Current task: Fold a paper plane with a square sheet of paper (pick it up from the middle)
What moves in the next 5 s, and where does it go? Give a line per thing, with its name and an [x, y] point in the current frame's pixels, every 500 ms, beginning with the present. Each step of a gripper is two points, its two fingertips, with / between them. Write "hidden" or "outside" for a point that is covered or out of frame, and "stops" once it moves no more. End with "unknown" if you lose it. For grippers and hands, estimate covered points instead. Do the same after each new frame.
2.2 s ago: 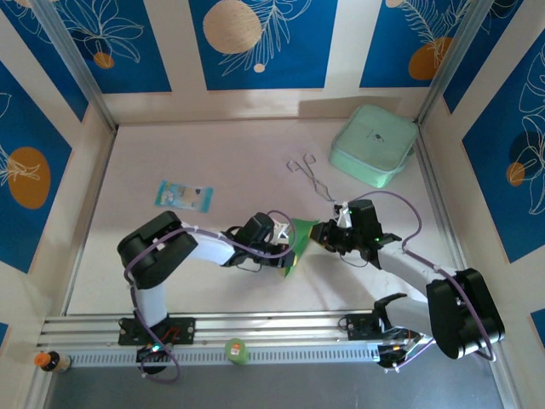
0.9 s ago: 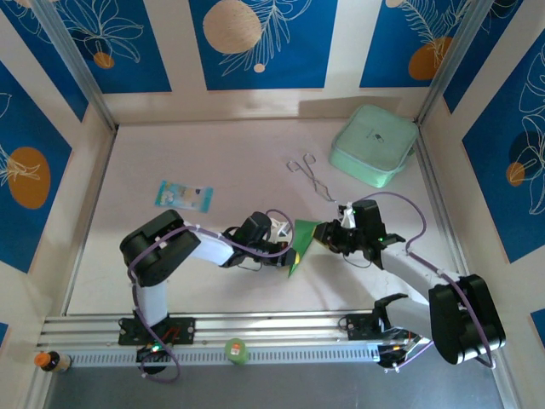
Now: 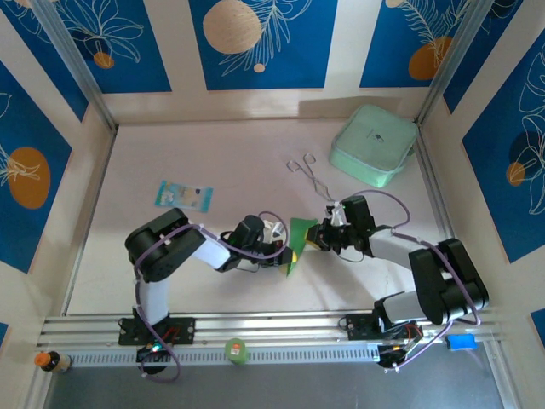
robot's left gripper: [295, 259]/[295, 259] [294, 257]/[294, 257] [293, 254]/[293, 254] [292, 254]/[292, 254] [291, 254]/[292, 253] [291, 254]/[291, 254] [290, 254]/[291, 253] [288, 256]/[292, 254] [288, 259]/[289, 259] [284, 262]/[288, 261] [284, 263]/[285, 262]
robot's right gripper: [305, 238]/[306, 239] [303, 236]/[304, 237] [298, 234]/[299, 235] [296, 235]/[296, 236] stops

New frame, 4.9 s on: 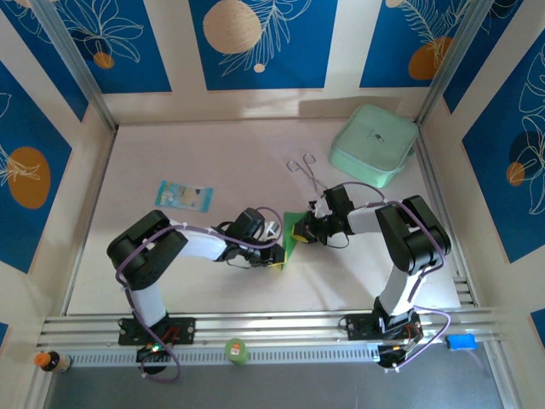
robot's left gripper: [284, 262]/[286, 262] [282, 263]/[285, 262] [281, 264]/[283, 264] [280, 263]/[284, 262] [278, 257]/[285, 256] [283, 251]/[289, 250] stops
robot's right gripper: [292, 235]/[293, 236] [292, 235]/[293, 236] [292, 235]/[293, 236] [292, 235]/[293, 236] [292, 235]/[293, 236] [292, 235]/[293, 236] [292, 235]/[293, 236] [292, 235]/[293, 236] [303, 228]/[305, 231] [297, 230]/[298, 231] [288, 230]/[289, 230]

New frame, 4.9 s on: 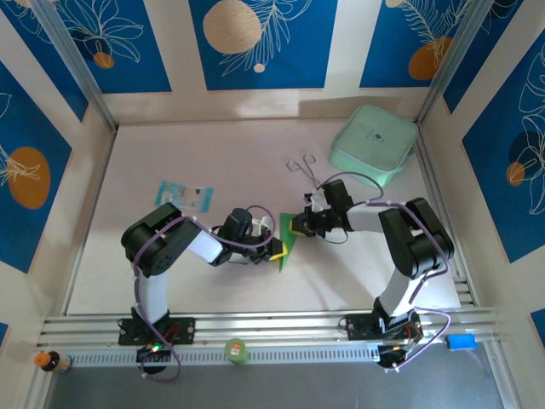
robot's left gripper: [286, 253]/[287, 253] [284, 254]/[284, 254] [280, 244]/[281, 243] [291, 242]/[292, 242] [286, 245]/[287, 245] [285, 248]/[286, 248] [285, 249]/[286, 249] [286, 249]/[286, 249] [286, 249]/[286, 249] [282, 250]/[285, 250] [270, 254]/[284, 255]
robot's right gripper: [290, 229]/[290, 229] [289, 232]/[289, 232] [289, 231]/[289, 231] [289, 231]/[289, 231] [290, 231]/[290, 231] [294, 225]/[295, 225] [294, 234]/[295, 234] [310, 222]/[311, 222] [297, 220]/[298, 221] [293, 235]/[293, 235] [293, 235]/[293, 235]

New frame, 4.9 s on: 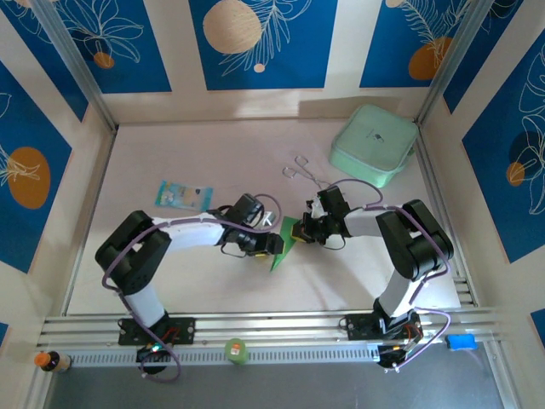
robot's left gripper: [269, 253]/[282, 252] [272, 257]/[284, 259] [272, 257]/[279, 259] [274, 258]/[279, 260] [275, 260]/[277, 260] [272, 265]/[273, 266] [279, 257]/[279, 257] [296, 252]/[297, 252] [288, 256]/[288, 256] [277, 261]/[278, 261] [277, 256]/[277, 256]

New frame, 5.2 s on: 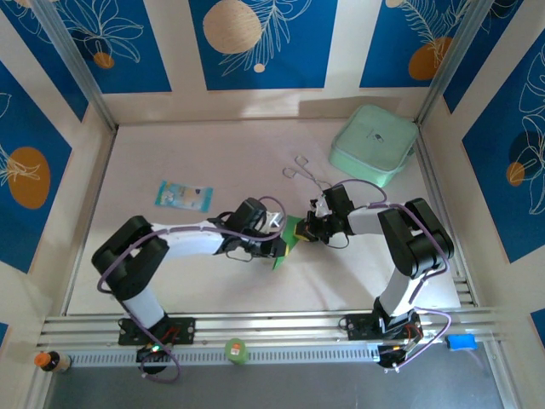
robot's left gripper: [286, 254]/[287, 254] [285, 267]/[285, 267] [273, 270]/[273, 270] [286, 260]/[286, 260] [281, 267]/[281, 267] [276, 265]/[276, 265] [292, 245]/[292, 245] [285, 254]/[286, 254] stops
robot's right gripper: [296, 234]/[296, 234] [296, 234]/[296, 234] [297, 234]/[297, 234] [297, 234]/[297, 234] [297, 234]/[297, 234] [298, 234]/[298, 234] [298, 234]/[298, 234] [299, 230]/[300, 230] [290, 246]/[290, 246] [301, 233]/[301, 233] [313, 221]/[313, 221]

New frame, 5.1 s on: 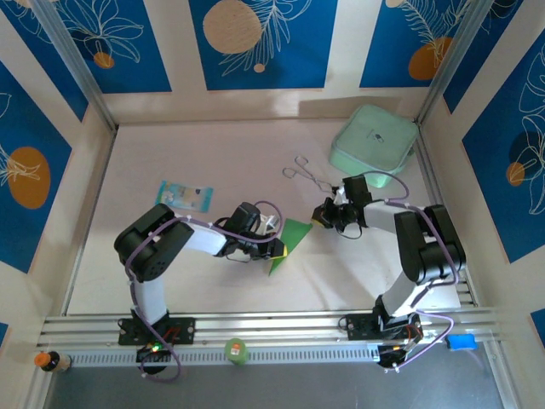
robot's left gripper: [285, 255]/[285, 255] [285, 255]/[285, 255] [292, 244]/[292, 244] [290, 257]/[290, 256] [277, 266]/[278, 266] [264, 271]/[264, 271] [268, 245]/[271, 245] [270, 243]/[274, 243] [272, 242]/[277, 241] [274, 245]/[279, 243] [275, 250]/[280, 249]
robot's right gripper: [312, 219]/[313, 219] [296, 236]/[296, 236] [297, 236]/[297, 236] [299, 236]/[299, 236] [300, 236]/[300, 236] [300, 235]/[300, 235] [307, 234]/[310, 236] [308, 237]/[312, 240] [306, 240]/[311, 243] [308, 242]/[311, 245] [304, 247]/[308, 249]

